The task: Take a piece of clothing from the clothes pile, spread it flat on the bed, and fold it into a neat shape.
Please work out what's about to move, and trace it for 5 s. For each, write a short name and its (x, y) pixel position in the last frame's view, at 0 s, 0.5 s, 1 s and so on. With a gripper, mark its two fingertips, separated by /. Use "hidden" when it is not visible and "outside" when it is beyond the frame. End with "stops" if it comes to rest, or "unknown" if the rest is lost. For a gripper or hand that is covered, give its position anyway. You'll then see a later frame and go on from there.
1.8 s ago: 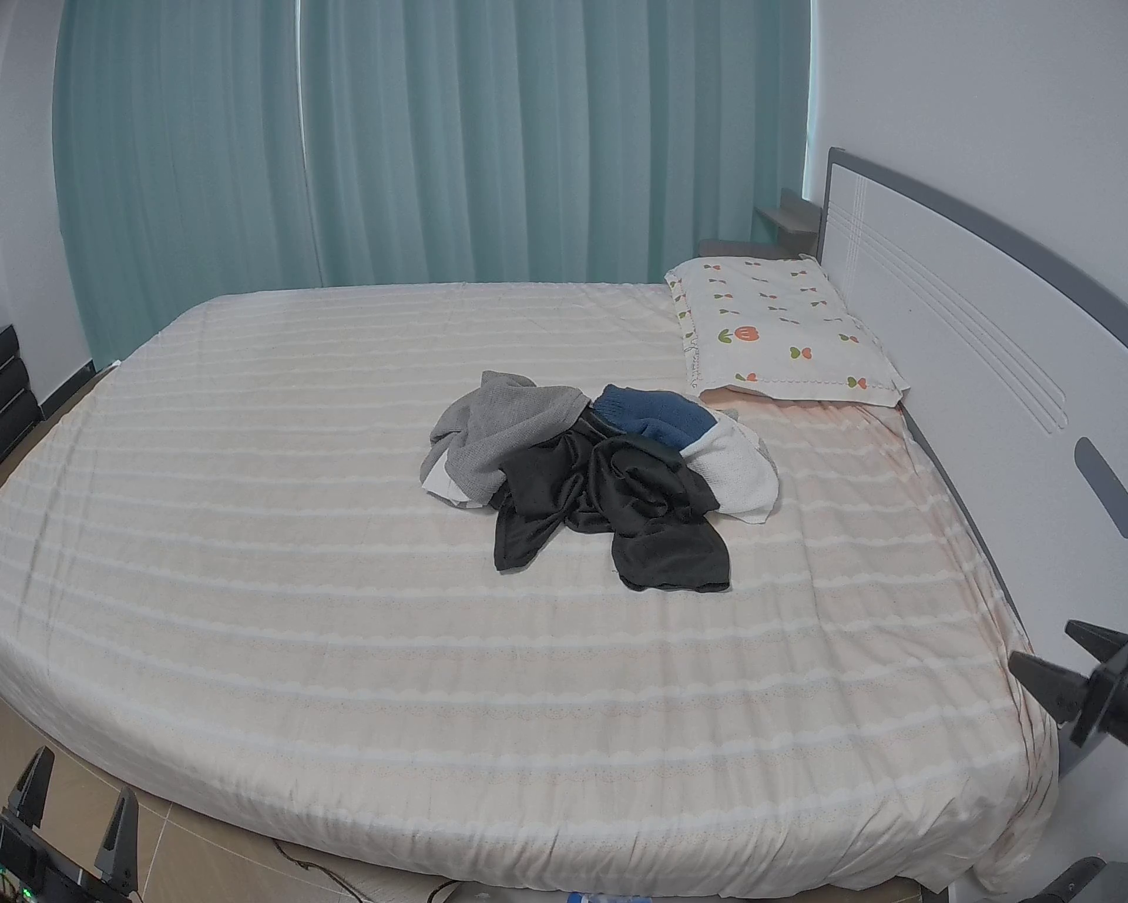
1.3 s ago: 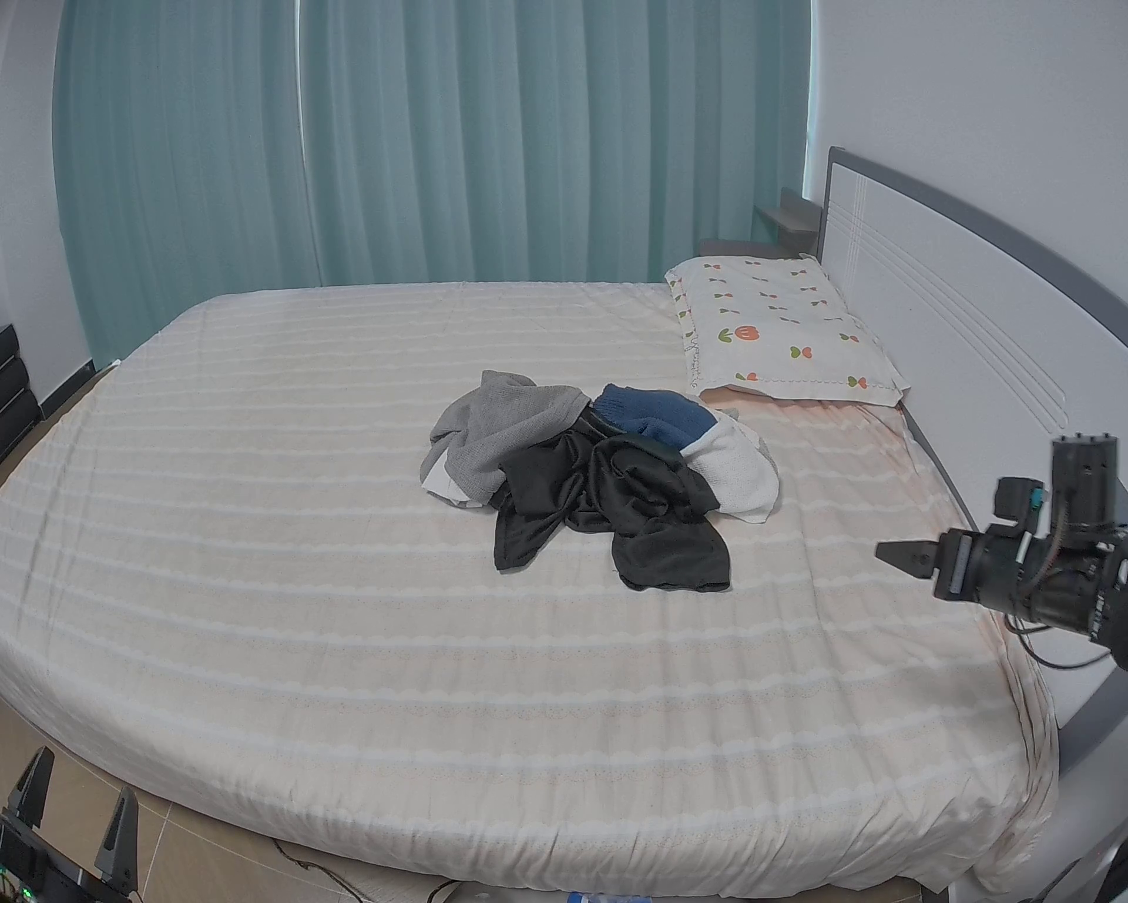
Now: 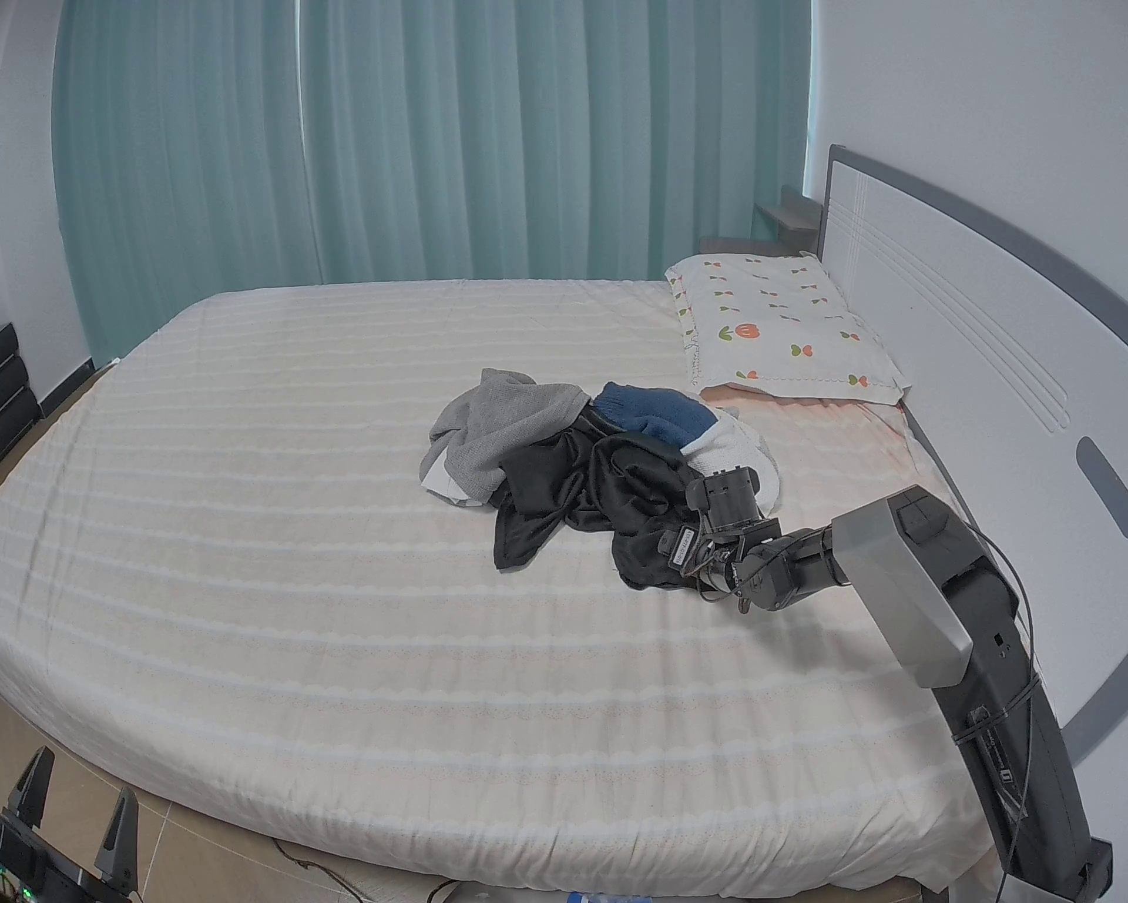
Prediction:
black T-shirt: (610, 504) (610, 506) (615, 510) (633, 527) (657, 556) (665, 562) (667, 562) (671, 560) (675, 557) stops
robot's left gripper: (52, 752)/(130, 791) (52, 752)/(130, 791) (52, 752)/(130, 791) (52, 752)/(130, 791) (50, 743)/(131, 794) (53, 647)/(129, 701) (213, 612)/(299, 655) (403, 618)/(494, 648) (497, 605)/(581, 625) (511, 568)/(589, 579) (527, 581)/(532, 581)
robot's right gripper: (669, 535)/(732, 561) (699, 554)/(704, 556) (698, 565)/(702, 568) (759, 583)/(762, 586) (795, 546)/(796, 550) (804, 528)/(805, 532) (806, 520)/(806, 524) (815, 508)/(816, 512) (831, 497)/(831, 501) (840, 485)/(841, 490) (846, 486)/(847, 490)

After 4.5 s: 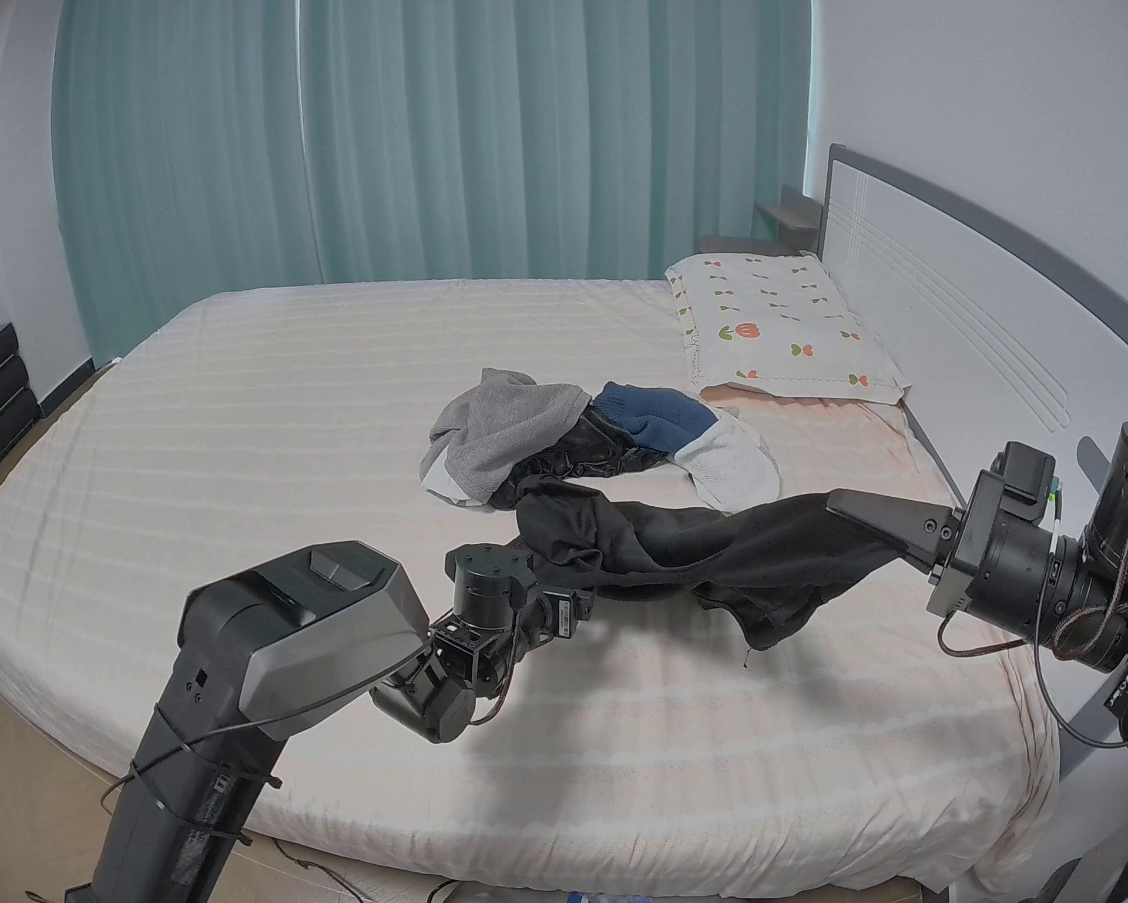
black T-shirt: (682, 554) (681, 557) (680, 561) (679, 554) (649, 591) (643, 583) (638, 576) (639, 572) (649, 575) (657, 584) (661, 587)
robot's left gripper: (511, 568)/(589, 579) (527, 581)/(532, 581) (465, 542)/(471, 540) (418, 526)/(422, 522) (435, 540)/(439, 536) (442, 553)/(447, 549) (433, 551)/(437, 547) (416, 533)/(420, 529) (406, 521)/(409, 517) stops
robot's right gripper: (840, 485)/(841, 490) (846, 486)/(847, 490) (860, 455)/(860, 459) (856, 442)/(857, 447) (827, 472)/(829, 476) (821, 479)/(823, 483) (820, 484)/(822, 488) (829, 478)/(831, 482) (834, 457)/(837, 461) (842, 447)/(844, 452) (843, 444)/(845, 449)

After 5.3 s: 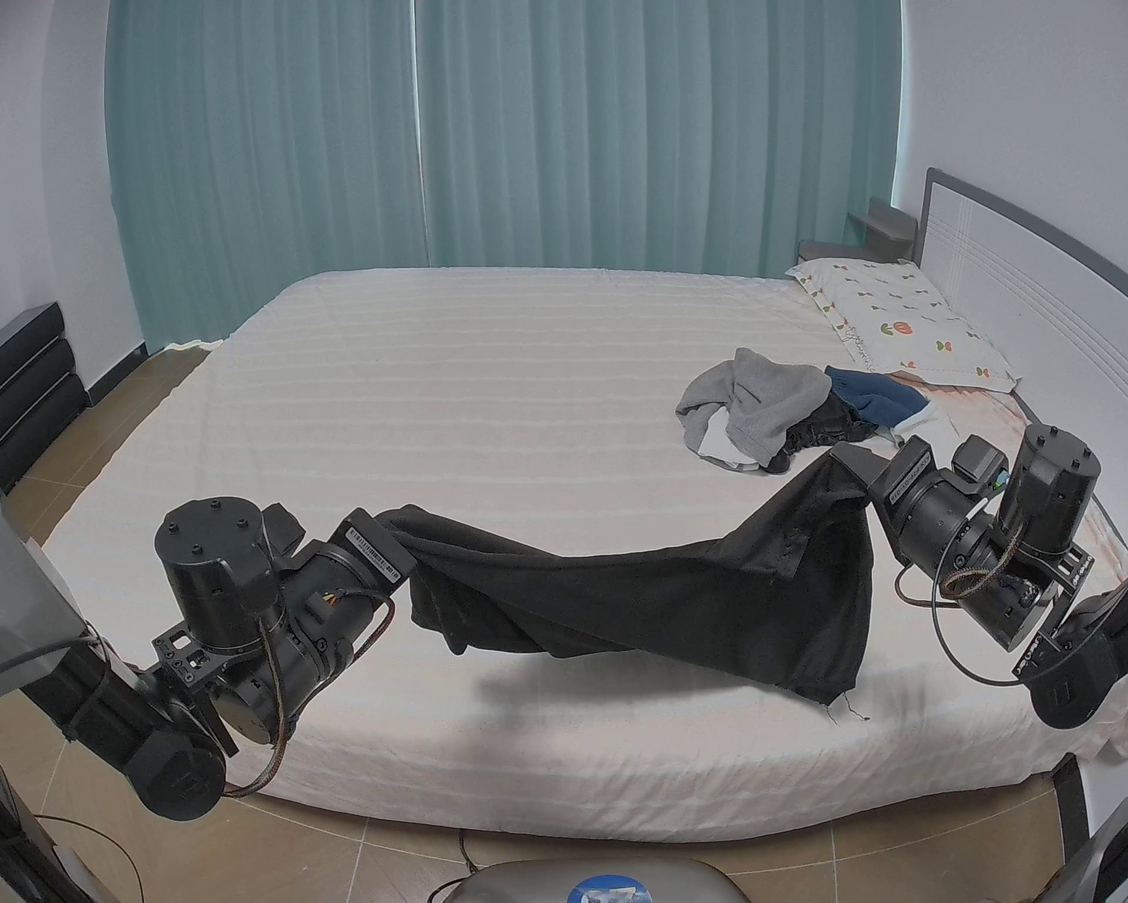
black T-shirt: (665, 589) (673, 587) (673, 591) (676, 567) (681, 521) (691, 446) (645, 513) (634, 586) (636, 642) (631, 663) (622, 653)
robot's left gripper: (407, 522)/(411, 517) (405, 519)/(409, 514) (405, 521)/(409, 517) (403, 516)/(407, 511) (369, 486)/(373, 481) (347, 427)/(352, 422) (366, 381)/(371, 376) (423, 431)/(427, 427) (433, 506)/(474, 466) (402, 571)/(457, 525) (367, 525)/(411, 468)
robot's right gripper: (843, 440)/(845, 445) (850, 422)/(852, 426) (848, 424)/(850, 429) (855, 413)/(857, 417) (957, 316)/(957, 322) (1010, 118)/(1011, 126) (881, 195)/(884, 201) (808, 295)/(812, 299) (762, 409)/(780, 425) (762, 479)/(813, 515) (792, 500)/(838, 542)

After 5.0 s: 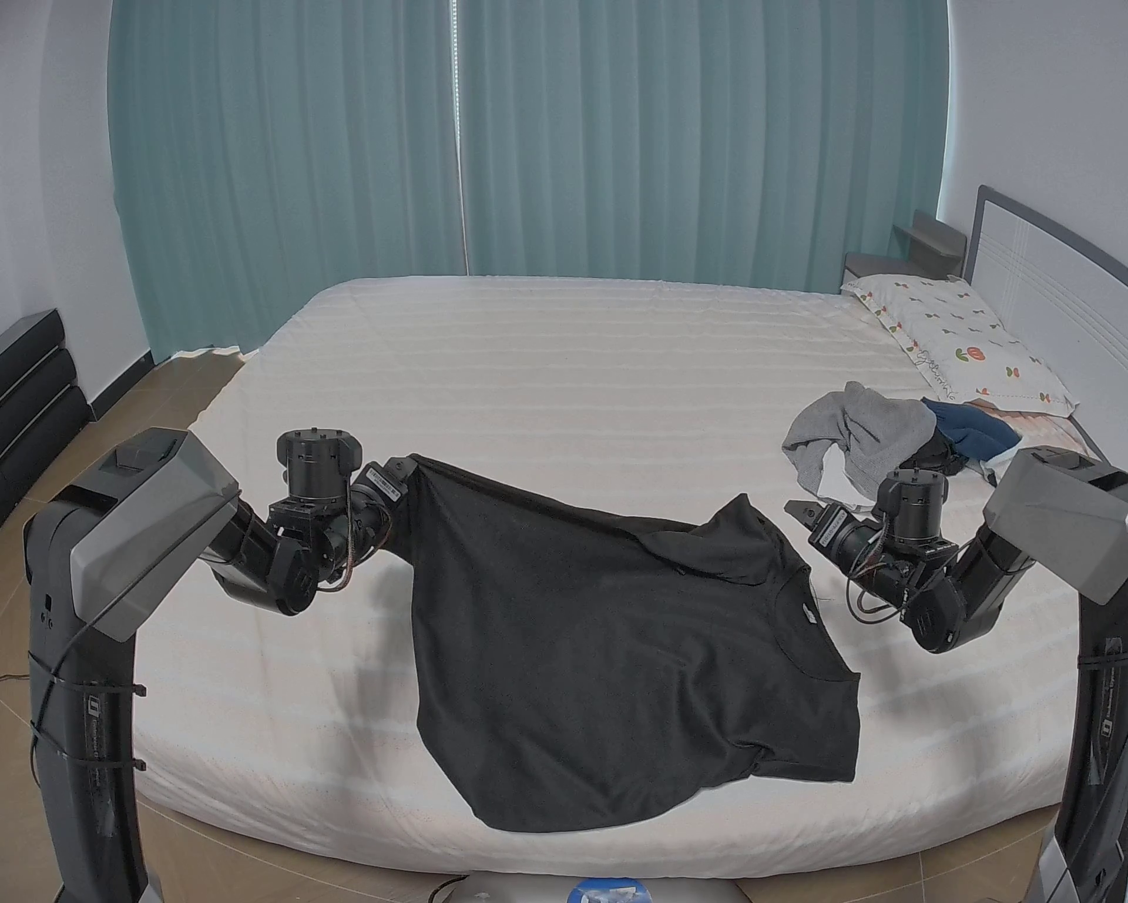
black T-shirt: (622, 653) (622, 660) (622, 660) (622, 656) (620, 643) (619, 637) (622, 626) (604, 619) stops
robot's left gripper: (367, 525)/(411, 468) (381, 480)/(421, 422) (386, 572)/(431, 518) (372, 641)/(419, 584) (397, 711)/(452, 662) (421, 707)/(480, 668) (408, 632)/(411, 629) (369, 580)/(372, 577) (357, 576)/(360, 573) (361, 586)/(364, 583) (368, 599)/(371, 596)
robot's right gripper: (792, 500)/(838, 542) (801, 533)/(841, 579) (805, 568)/(843, 614) (813, 582)/(850, 630) (809, 595)/(846, 643) (808, 596)/(844, 644) (811, 589)/(847, 638) (815, 587)/(851, 636) (804, 604)/(843, 650) (768, 638)/(807, 673) (813, 636)/(815, 638)

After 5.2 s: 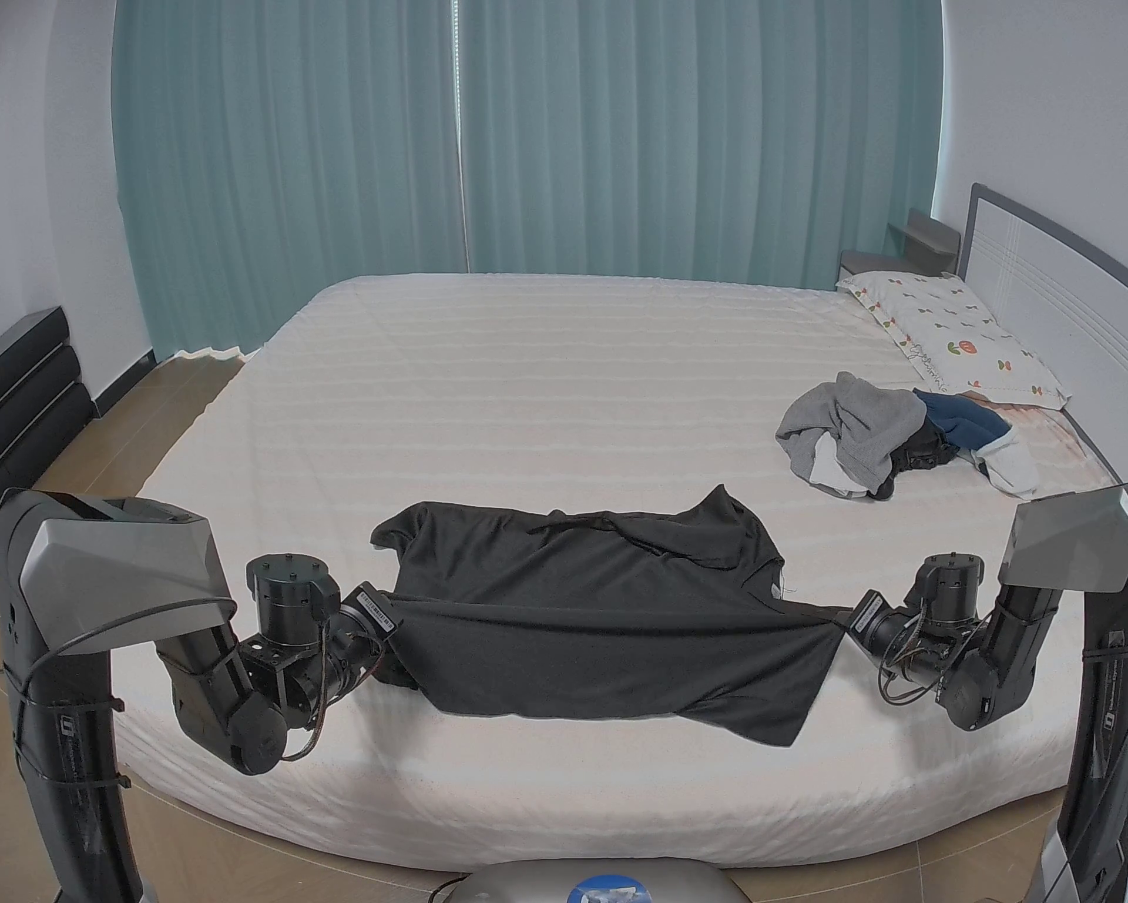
black T-shirt: (610, 615) (628, 603) (631, 603) (634, 600) (634, 600) (633, 599) (626, 596) (621, 599) stops
robot's left gripper: (378, 605)/(381, 602) (399, 618)/(402, 615) (378, 640)/(432, 594) (373, 672)/(429, 631) (386, 679)/(421, 663) (394, 675)/(398, 674) (332, 665)/(336, 664) (305, 668)/(310, 668) (316, 677)/(320, 677) (318, 668)/(322, 668) (319, 667)/(323, 667)
robot's right gripper: (843, 610)/(845, 612) (873, 579)/(875, 582) (883, 572)/(884, 574) (894, 566)/(895, 568) (890, 569)/(892, 572) (889, 570)/(890, 573) (889, 567)/(891, 569) (886, 564)/(888, 566) (866, 548)/(898, 596) (832, 597)/(877, 638) (804, 657)/(850, 691)

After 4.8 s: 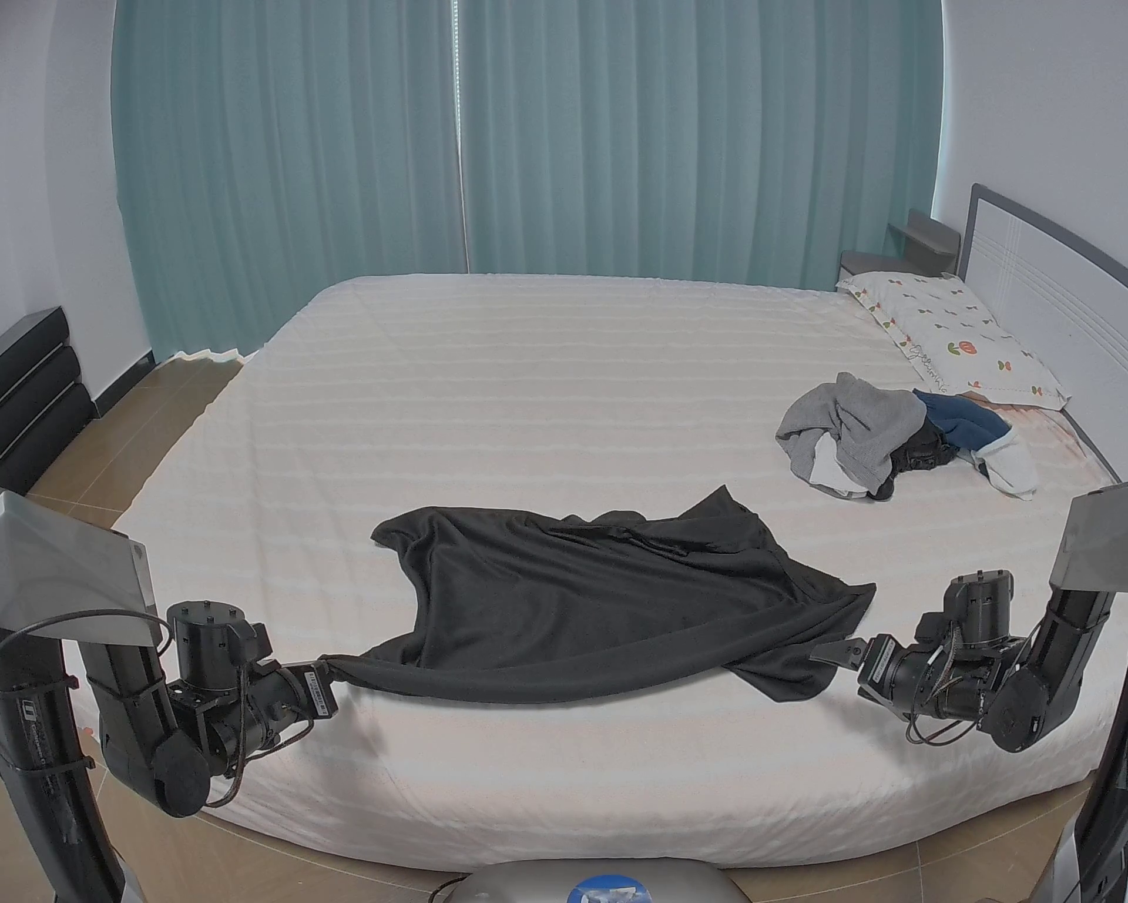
black T-shirt: (620, 605) (620, 605) (620, 605) (619, 601) (619, 602) (620, 604) (620, 605) (620, 606) (623, 614) (625, 632) (624, 656)
robot's left gripper: (319, 667)/(323, 666) (320, 667)/(324, 666) (320, 666)/(324, 666) (308, 657)/(312, 657) (312, 661)/(316, 661) (314, 663)/(318, 663) (317, 670)/(321, 669) (317, 672)/(321, 672) (289, 648)/(293, 647) (269, 681)/(273, 681) (262, 715)/(271, 717)
robot's right gripper: (817, 645)/(862, 682) (795, 653)/(839, 685) (832, 684)/(834, 686) (857, 674)/(862, 678) (795, 651)/(841, 684) (779, 651)/(826, 685) (778, 645)/(821, 678) (803, 660)/(806, 662) (862, 652)/(865, 654) (911, 687)/(914, 688) (909, 722)/(913, 722)

